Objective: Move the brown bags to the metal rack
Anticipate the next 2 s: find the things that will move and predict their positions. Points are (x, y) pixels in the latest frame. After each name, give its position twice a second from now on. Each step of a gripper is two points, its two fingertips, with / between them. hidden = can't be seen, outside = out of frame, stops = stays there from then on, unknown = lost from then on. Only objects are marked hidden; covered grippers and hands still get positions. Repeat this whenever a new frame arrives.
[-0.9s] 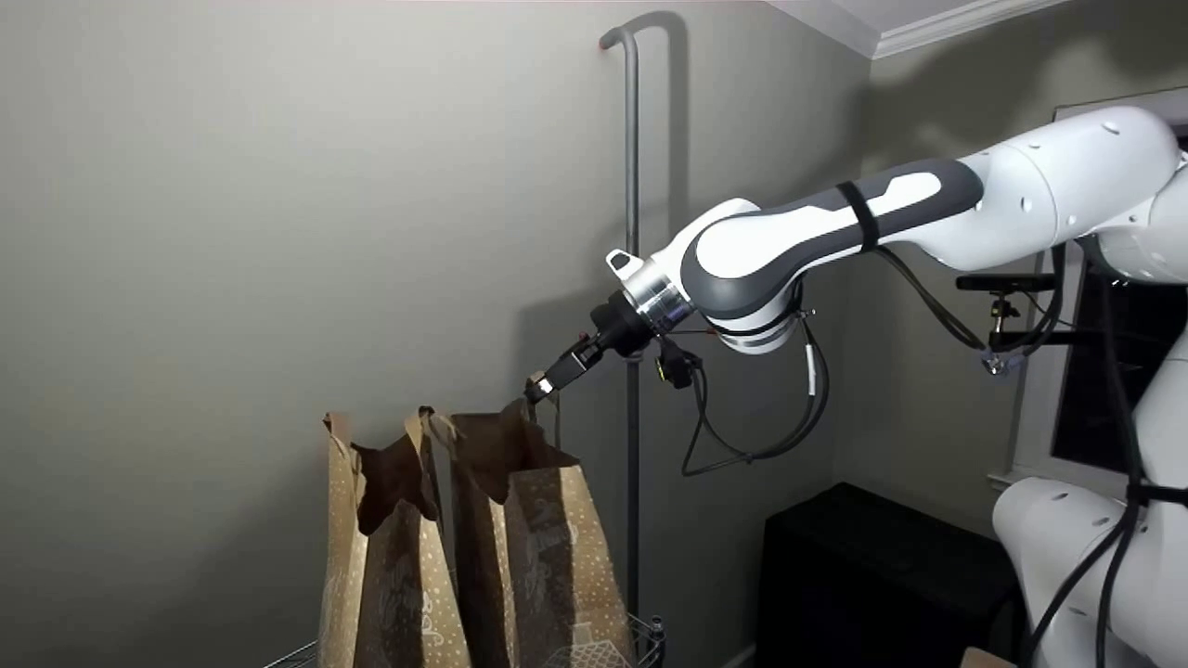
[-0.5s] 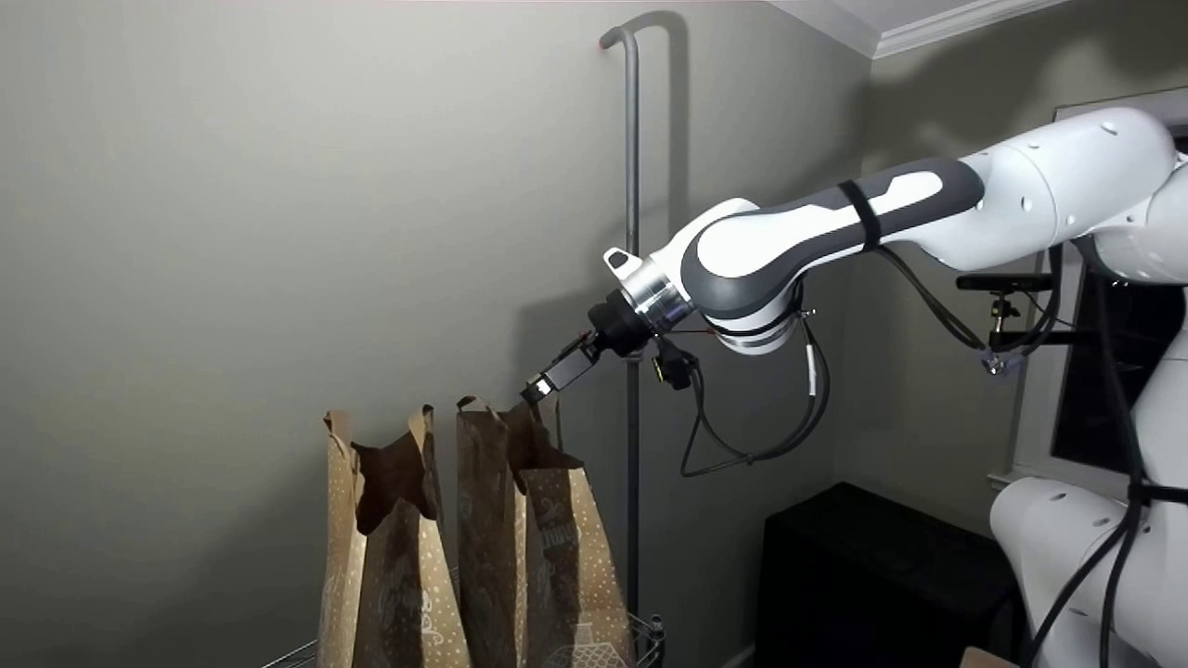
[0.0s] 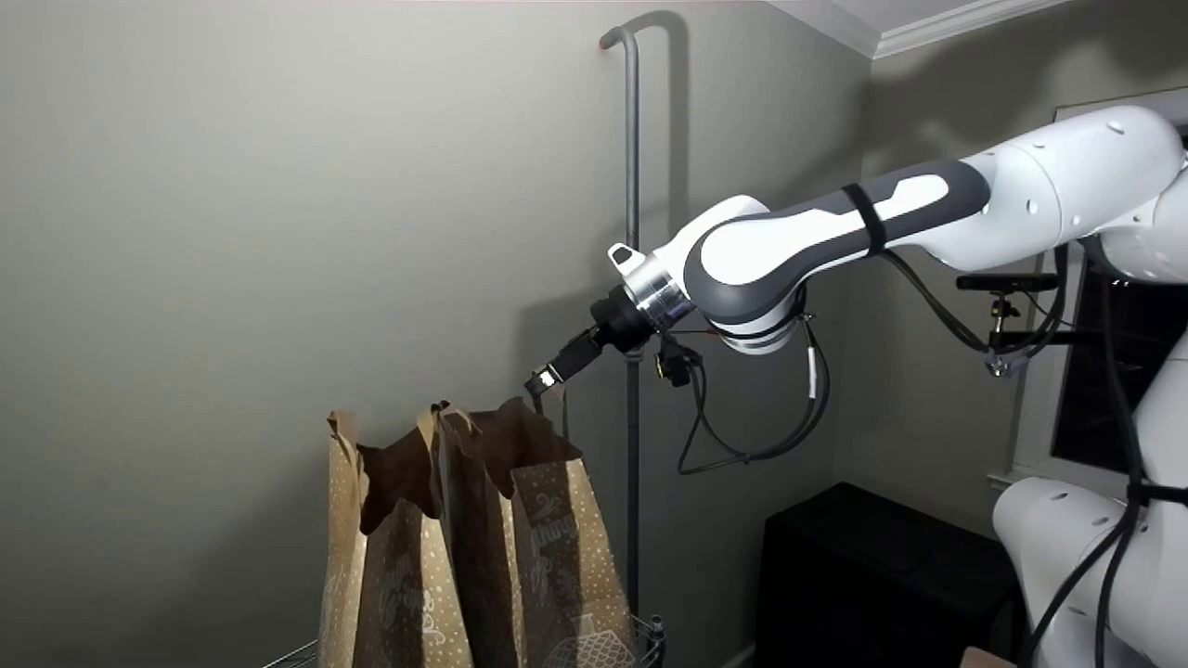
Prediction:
gripper: (543, 377)/(527, 392) (560, 405)/(539, 420) (587, 368)/(561, 381) (635, 335)/(605, 337) (675, 320)/(643, 315)

